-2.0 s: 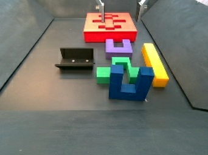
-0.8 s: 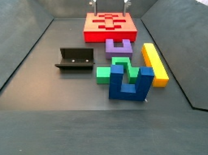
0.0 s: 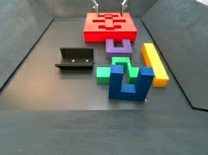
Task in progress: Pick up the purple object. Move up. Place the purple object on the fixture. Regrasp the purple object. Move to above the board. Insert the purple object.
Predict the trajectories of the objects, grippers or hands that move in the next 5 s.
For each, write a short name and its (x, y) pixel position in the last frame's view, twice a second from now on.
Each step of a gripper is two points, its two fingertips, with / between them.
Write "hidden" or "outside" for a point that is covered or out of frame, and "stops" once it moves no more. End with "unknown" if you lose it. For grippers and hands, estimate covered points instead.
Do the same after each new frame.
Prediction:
gripper: (98, 15)/(120, 15) (96, 16)/(119, 16) (96, 24)/(118, 24) (97, 34)/(117, 34) (97, 37)/(117, 37) (98, 39)/(118, 40) (99, 41)/(119, 41) (100, 44)/(119, 45) (104, 44)/(116, 44) (106, 45)/(114, 45) (107, 44)/(116, 44)

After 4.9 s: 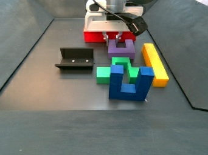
purple U-shaped block: (122, 50) (122, 44) (123, 39) (118, 34) (104, 23) (91, 16) (82, 17) (78, 25) (75, 33) (72, 40) (71, 44)
gripper: (107, 44)/(115, 44) (108, 43)/(116, 43) (108, 34)/(117, 34) (102, 28)/(111, 28) (89, 14)/(99, 15) (75, 3)/(86, 4) (65, 5)/(77, 6) (59, 14)/(70, 14) (57, 24)/(68, 24) (53, 30)/(64, 30) (52, 33)/(63, 33)

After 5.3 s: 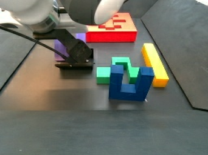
purple U-shaped block: (71, 47) (72, 49) (73, 50) stops
gripper: (53, 36)/(64, 36) (54, 37)/(65, 37) (51, 39)/(74, 39) (46, 25)/(72, 26) (51, 24)/(75, 23) (55, 22)/(79, 21) (58, 18)/(81, 17) (61, 12)/(84, 12) (56, 12)/(79, 13) (52, 16)/(77, 16) (57, 20)/(81, 17)

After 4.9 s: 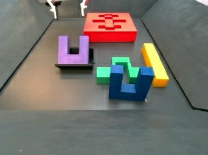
purple U-shaped block: (73, 50) (73, 50) (73, 50) (73, 50) (73, 50) (73, 50) (75, 50) (74, 49) (74, 46) (72, 41) (66, 17)
gripper: (57, 19)/(81, 16) (56, 21)/(80, 18) (54, 23)/(78, 21) (52, 31)/(76, 30) (53, 37)/(76, 36) (53, 40)/(76, 40) (60, 43)/(70, 42) (59, 42)/(70, 41) (59, 39)/(69, 38) (58, 39)/(68, 39) outside

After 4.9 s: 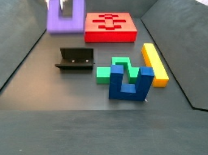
gripper: (48, 4)/(60, 4) outside outside outside outside outside outside outside outside outside outside

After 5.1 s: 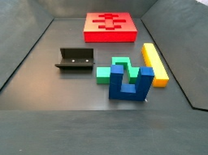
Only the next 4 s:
purple U-shaped block: hidden hidden (111, 0) (109, 2) (106, 5) (107, 6) (109, 7) (109, 8) (109, 10)

